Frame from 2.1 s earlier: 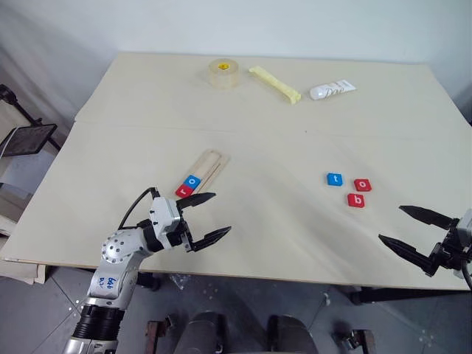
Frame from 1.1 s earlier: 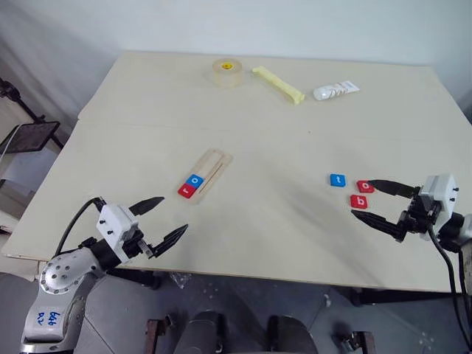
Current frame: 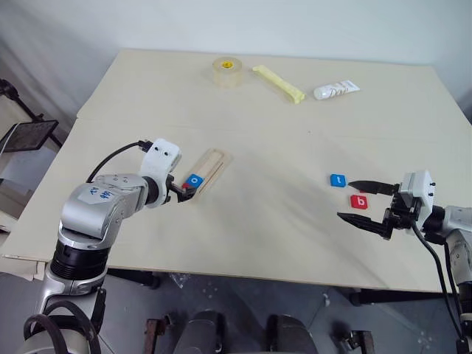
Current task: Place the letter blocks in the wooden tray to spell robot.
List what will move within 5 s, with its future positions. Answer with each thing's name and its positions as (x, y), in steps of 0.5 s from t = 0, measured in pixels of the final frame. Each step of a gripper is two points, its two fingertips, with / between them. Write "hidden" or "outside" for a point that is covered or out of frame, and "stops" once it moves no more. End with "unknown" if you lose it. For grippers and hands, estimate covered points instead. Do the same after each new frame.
wooden tray: (204, 176) (204, 176) (215, 175) (257, 172) (298, 213) (302, 222) (302, 222) (302, 222) (299, 221) stops
red letter r block: (186, 191) (187, 190) (194, 187) (226, 177) (265, 208) (272, 215) (272, 215) (271, 214) stops
blue letter o block: (193, 181) (194, 181) (202, 179) (240, 173) (281, 208) (287, 216) stops
left gripper: (179, 174)/(197, 189) (182, 186)/(199, 196) (189, 185)/(205, 195) (222, 176)/(234, 192) (266, 204)/(268, 223) (274, 211)/(276, 232) (259, 185)/(260, 216) (249, 162)/(255, 200) (249, 195)/(251, 235) (243, 196)/(245, 236) (238, 196)/(241, 234)
right gripper: (348, 184)/(337, 213) (347, 186)/(336, 215) (348, 190)/(338, 220) (358, 192)/(346, 223) (381, 209)/(364, 240) (394, 216)/(372, 246) (399, 210)/(371, 233) (407, 207)/(373, 221) (407, 213)/(376, 229) (405, 215)/(375, 229) (391, 197)/(359, 205)

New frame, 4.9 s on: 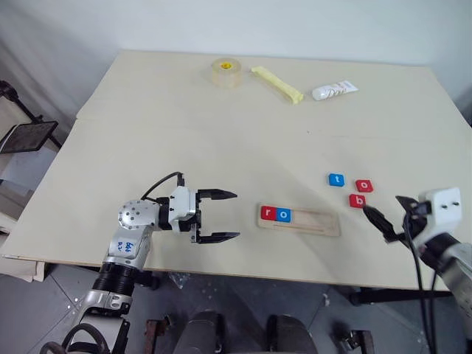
red letter b block: (358, 201) (358, 201) (361, 204) (366, 222) (366, 224) (367, 223) (366, 221) (365, 219) (341, 204) (303, 210) (304, 214)
right gripper: (395, 196)/(363, 206) (372, 200)/(343, 204) (367, 204)/(353, 206) (372, 222)/(356, 224) (375, 223)/(352, 228) (377, 220)/(349, 233) (373, 216)/(355, 229) (368, 212)/(361, 226) (343, 196)/(338, 213) (304, 201)/(300, 218) (304, 205)/(301, 223)

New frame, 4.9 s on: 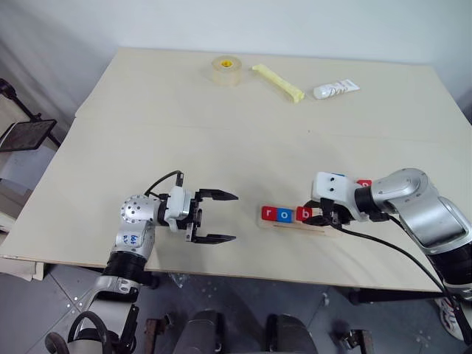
right gripper: (305, 205)/(302, 221) (300, 202)/(298, 230) (310, 211)/(309, 227) (308, 216)/(307, 221) (308, 214)/(308, 217) (301, 207)/(301, 210) (294, 202)/(294, 205) (301, 198)/(300, 203) (321, 197)/(317, 208) (378, 191)/(361, 215) (428, 206)/(403, 226)

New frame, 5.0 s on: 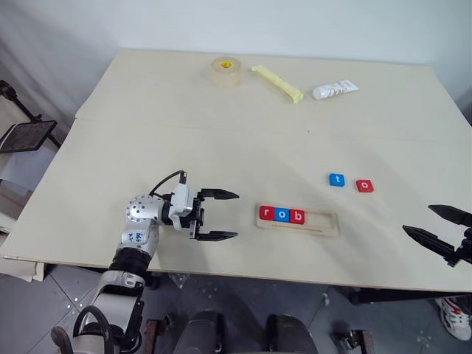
red letter o block: (364, 186) (364, 186) (364, 186) (364, 186) (366, 189) (371, 210) (367, 218) (361, 223) (361, 223) (361, 223) (357, 219)
right gripper: (428, 206)/(403, 226) (428, 206)/(402, 225) (400, 185)/(375, 197) (385, 182)/(360, 188) (372, 185)/(356, 188) (377, 207)/(360, 208) (376, 213)/(357, 224) (373, 215)/(351, 239) (364, 207)/(357, 236) (361, 210)/(358, 232) (356, 211)/(353, 227)

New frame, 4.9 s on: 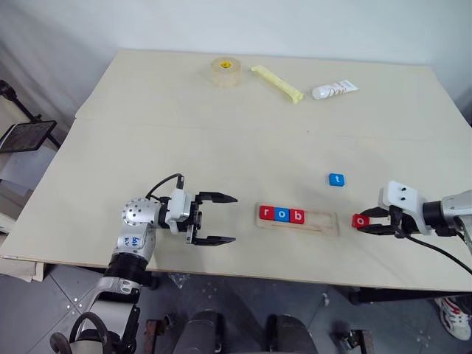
red letter o block: (361, 221) (341, 208) (324, 213) (313, 217) (312, 218) stops
blue letter t block: (337, 180) (337, 180) (337, 180) (337, 180) (337, 180) (337, 180) (337, 180) (337, 180) (334, 179) (333, 177) (346, 195)
right gripper: (360, 214)/(357, 229) (341, 199)/(337, 216) (324, 204)/(320, 220) (312, 207)/(310, 225) (311, 204)/(309, 230) (354, 191)/(341, 219) (399, 188)/(375, 211) (377, 179)/(350, 192) (347, 173)/(321, 180) (339, 175)/(325, 178) (353, 194)/(338, 197)

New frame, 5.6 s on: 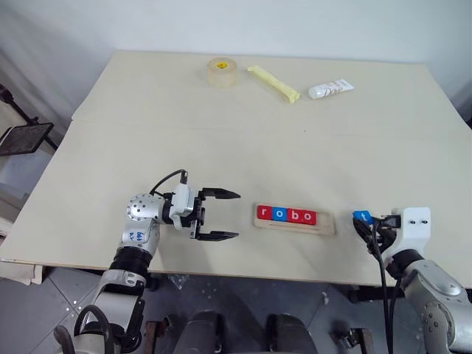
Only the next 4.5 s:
blue letter t block: (363, 218) (359, 219) (360, 219) (360, 219) (358, 216) (343, 209) (331, 214) (325, 215) (322, 219) (322, 219)
left gripper: (240, 196)/(239, 235) (240, 197)/(239, 235) (239, 198)/(237, 235) (230, 198)/(228, 237) (226, 197)/(224, 236) (230, 196)/(229, 235) (232, 197)/(231, 236) stops
right gripper: (370, 217)/(353, 219) (375, 214)/(357, 230) (374, 206)/(365, 237) (360, 204)/(362, 236) (358, 207)/(361, 226) (345, 201)/(346, 218) (335, 206)/(334, 222) (330, 208)/(329, 224) (323, 208)/(323, 229) (317, 195)/(316, 219)

